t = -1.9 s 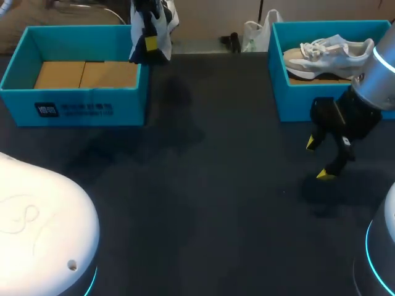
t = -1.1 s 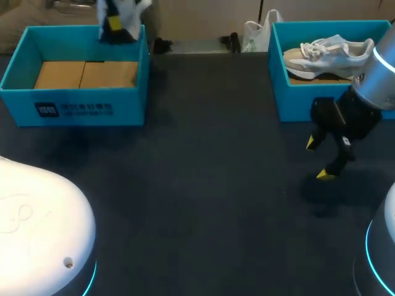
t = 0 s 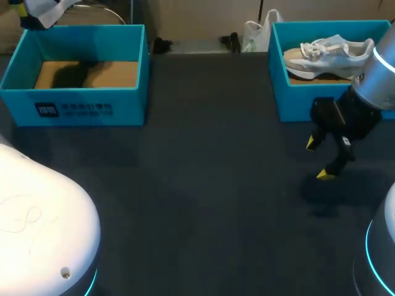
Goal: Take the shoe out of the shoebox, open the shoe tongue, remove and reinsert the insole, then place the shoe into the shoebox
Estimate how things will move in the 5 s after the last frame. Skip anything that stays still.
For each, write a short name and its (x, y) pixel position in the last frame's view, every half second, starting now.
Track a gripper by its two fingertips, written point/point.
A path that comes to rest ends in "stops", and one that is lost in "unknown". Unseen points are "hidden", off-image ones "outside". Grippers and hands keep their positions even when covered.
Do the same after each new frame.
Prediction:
white sneaker with black logo: (48, 9) (53, 7) (65, 11) (70, 16) (69, 28) (72, 43) (73, 51) (76, 57) (76, 64) (78, 71) (80, 77)
robot's left gripper: (25, 13)/(22, 15) (23, 10)/(18, 11) (16, 12)/(10, 13) (15, 21)/(9, 22) (16, 25)/(9, 25) (19, 43)/(13, 43) (22, 50)/(17, 51) (28, 59)/(22, 59) (29, 68)/(24, 68) (29, 74)/(23, 74) (31, 82)/(26, 82)

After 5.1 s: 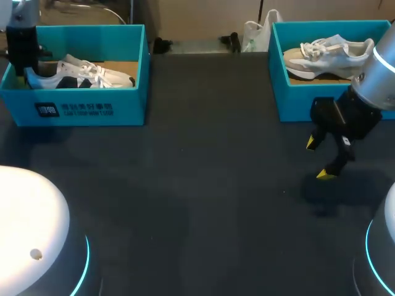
robot's left gripper: (32, 83)/(26, 83) (35, 88)/(30, 88) (37, 92)/(32, 92) (41, 95)/(29, 96) (50, 82)/(21, 85) (44, 63)/(12, 67) (25, 53)/outside (23, 55)/outside stops
robot's right gripper: (320, 178)/(311, 152) (320, 178)/(311, 152) (320, 178)/(311, 152) (320, 178)/(311, 152) (320, 178)/(311, 152) (320, 178)/(311, 152) (320, 178)/(311, 152) (333, 146)/(331, 122) (342, 102)/(348, 86) (341, 102)/(347, 85) (352, 66)/(370, 56)

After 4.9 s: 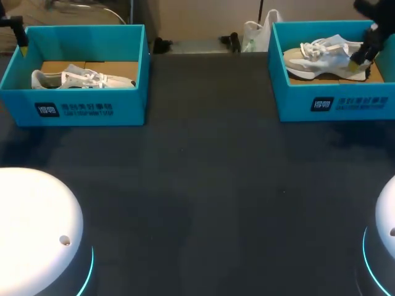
robot's right gripper: (351, 73)/(367, 62) (358, 54)/(379, 49) (363, 35)/(390, 30) (360, 31)/(388, 24) (360, 38)/(388, 31) (362, 39)/(386, 34) (363, 46)/(381, 43) (360, 53)/(381, 50) (359, 62)/(379, 60) (357, 65)/(377, 64) (363, 66)/(372, 66)

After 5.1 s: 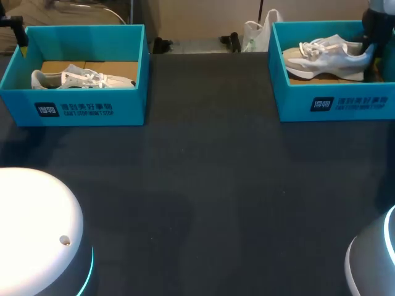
white and beige sneaker: (328, 59) (328, 55) (333, 39) (334, 25) (332, 14) (330, 3) (312, 14) (294, 24) (275, 42) (250, 87) (225, 126)
robot's right gripper: (365, 66)/(371, 66) (368, 59)/(373, 59) (376, 41)/(382, 41) (386, 24)/(391, 23) outside outside (347, 19)/(354, 18) (348, 23)/(355, 22) (333, 46)/(340, 46) (302, 111)/(309, 111) (294, 115)/(301, 115)

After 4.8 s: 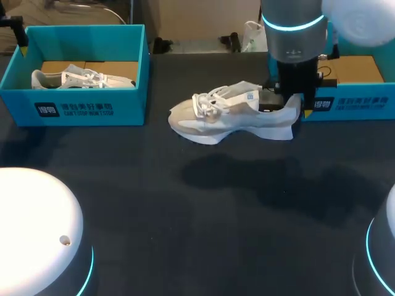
white and beige sneaker: (235, 114) (210, 144) (196, 167) (181, 189) (179, 196) stops
robot's right gripper: (296, 116)/(303, 116) (270, 141)/(277, 140) (236, 178)/(242, 178) (236, 188)/(242, 188) (237, 195)/(243, 194) (222, 189)/(246, 188) (223, 172)/(258, 165) (247, 175)/(275, 160) (265, 177)/(279, 160) (277, 176)/(276, 157) (284, 182)/(285, 160)

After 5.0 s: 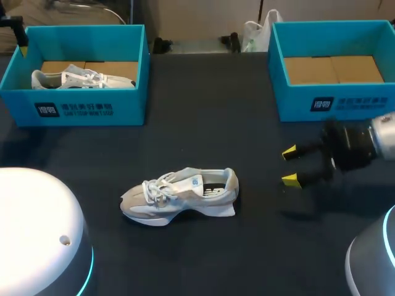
robot's right gripper: (284, 182)/(285, 160) (286, 190)/(286, 167) (284, 195)/(283, 170) (267, 200)/(266, 173) (260, 202)/(257, 175) (243, 203)/(240, 176) (236, 206)/(233, 179) (232, 205)/(228, 178) (227, 209)/(223, 182) (220, 209)/(217, 182) (216, 210)/(213, 184)

